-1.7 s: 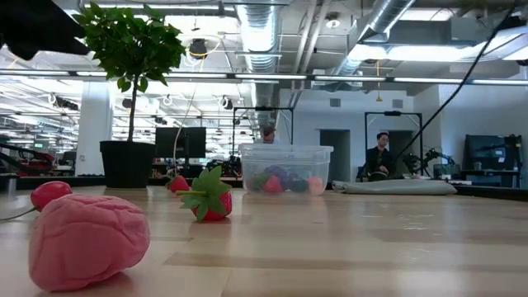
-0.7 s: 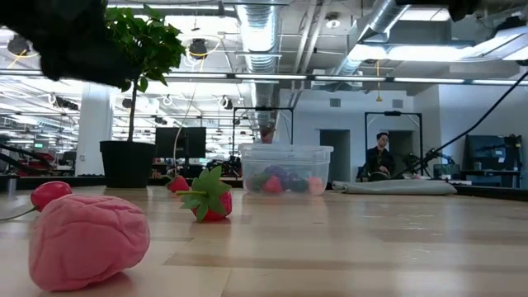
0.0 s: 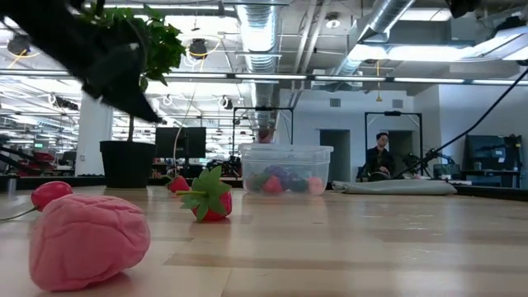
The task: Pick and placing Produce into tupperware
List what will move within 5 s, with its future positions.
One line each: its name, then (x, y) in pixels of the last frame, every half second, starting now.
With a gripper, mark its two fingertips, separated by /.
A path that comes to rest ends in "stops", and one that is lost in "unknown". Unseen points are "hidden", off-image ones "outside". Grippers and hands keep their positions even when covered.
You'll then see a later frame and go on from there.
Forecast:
red toy strawberry: (177, 185) (177, 185) (177, 185) (177, 185) (177, 185) (177, 185) (177, 185) (177, 185) (177, 184) (175, 183) (173, 175)
robot's left gripper: (153, 123)/(159, 123) (145, 161)/(150, 160) (154, 169)/(159, 168) (161, 166)/(163, 163) (171, 173)/(174, 172) (185, 192)/(188, 193) (188, 194)/(191, 194) (183, 197)/(186, 198) (182, 198)/(185, 199) (182, 199)/(184, 199) (185, 185)/(187, 184)
robot's right gripper: outside outside outside outside/(390, 6) stops

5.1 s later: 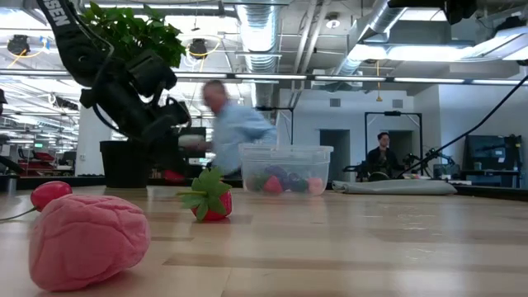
red toy strawberry: (172, 172) (186, 135) (200, 105) (226, 88) (269, 105) (281, 128) (281, 128) (286, 162) (290, 185) stops
robot's left gripper: (188, 179)/(190, 177) (201, 140)/(203, 135) (219, 104)/(220, 97) (238, 88)/(240, 82) (284, 107)/(287, 103) (295, 130)/(298, 126) (294, 130)/(298, 126) (293, 131)/(299, 125) (299, 104)/(303, 95) (260, 74)/(258, 63) (212, 67)/(209, 49)
robot's right gripper: outside/(390, 5) outside/(386, 10) outside/(382, 9) outside/(381, 8) outside/(380, 3) outside outside outside outside outside/(386, 1) (375, 9)/(376, 21)

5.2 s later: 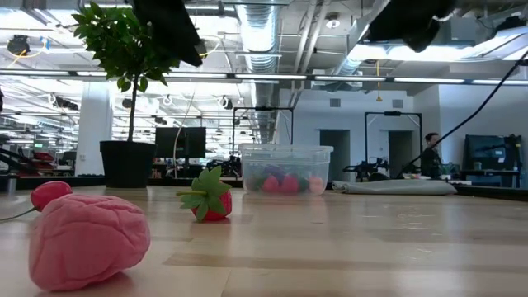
robot's left gripper: (201, 63)/(198, 43) (153, 53)/(144, 37) (85, 24)/(74, 6) (36, 52)/outside (10, 128)/outside (49, 148)/(2, 129) (68, 158)/(31, 138) (77, 156)/(48, 132) (79, 171)/(45, 152) (76, 194)/(38, 179) (79, 194)/(41, 181)
robot's right gripper: (370, 31)/(369, 42) (334, 40)/(331, 50) (313, 47)/(311, 62) (293, 17)/(295, 32) outside/(303, 2) outside/(301, 8) outside/(302, 8) outside/(301, 13) (298, 1)/(301, 15) outside/(302, 14) (301, 4)/(304, 18)

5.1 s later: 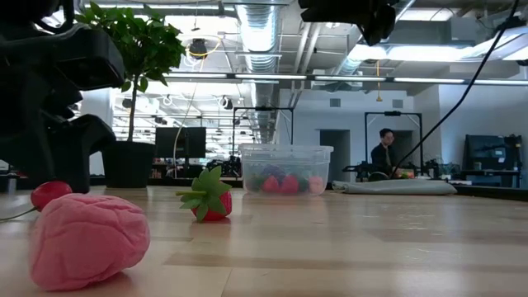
red toy cherry: (51, 197) (51, 197) (58, 198) (61, 199) (65, 198) (68, 197) (116, 148) (185, 68) (214, 57) (238, 62) (273, 94)
robot's left gripper: (82, 193)/(44, 181) (78, 192)/(37, 183) (81, 213)/(38, 206) (77, 216)/(36, 210) (76, 215)/(48, 211) (76, 213)/(54, 210) (133, 158)/(123, 150) (200, 66)/(199, 55) (225, 60)/(227, 52) (239, 63)/(242, 56) (291, 100)/(296, 95)
robot's right gripper: (300, 4)/(303, 18) (299, 6)/(303, 20) (298, 10)/(301, 24) (298, 12)/(302, 25) (299, 13)/(302, 26) (299, 13)/(302, 26) (299, 13)/(302, 26) (303, 5)/(306, 19) outside/(314, 1) outside outside

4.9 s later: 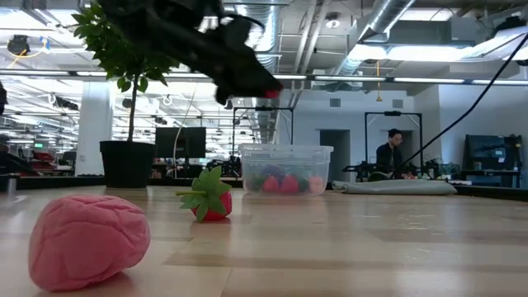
red toy cherry: (271, 91) (281, 108) (290, 124) (296, 145) (296, 172) (291, 174) stops
robot's left gripper: (278, 94)/(282, 89) (309, 127)/(315, 125) (302, 134)/(308, 132) (297, 140)/(304, 138) (296, 140)/(307, 137) (313, 135)/(322, 123) (332, 69)/(333, 47) (297, 46)/(292, 21) (231, 48)/(212, 20) outside outside
robot's right gripper: outside outside outside outside outside outside outside outside outside/(389, 18) (360, 37)/(360, 58) (310, 44)/(315, 70)

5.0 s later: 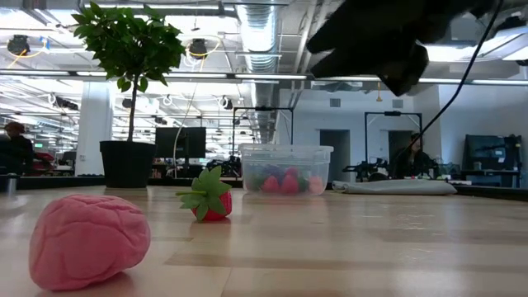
leafy red toy strawberry: (210, 198) (210, 198) (210, 198) (211, 198) (213, 200) (217, 195) (230, 166) (242, 137) (250, 122) (255, 116) (259, 112)
robot's left gripper: outside (142, 97)/(131, 72) (186, 149)/(178, 119) (208, 181)/(202, 158) (226, 216)/(230, 203) (220, 221)/(224, 218) (219, 221)/(222, 221) (245, 178)/(251, 172) (274, 89)/(282, 80) (271, 107)/(279, 103) (264, 119)/(272, 115)
robot's right gripper: (310, 44)/(315, 70) outside/(347, 14) outside outside outside/(377, 0) outside/(376, 1) outside/(376, 1) outside/(376, 1) outside/(376, 1) outside/(374, 3) outside/(362, 14)

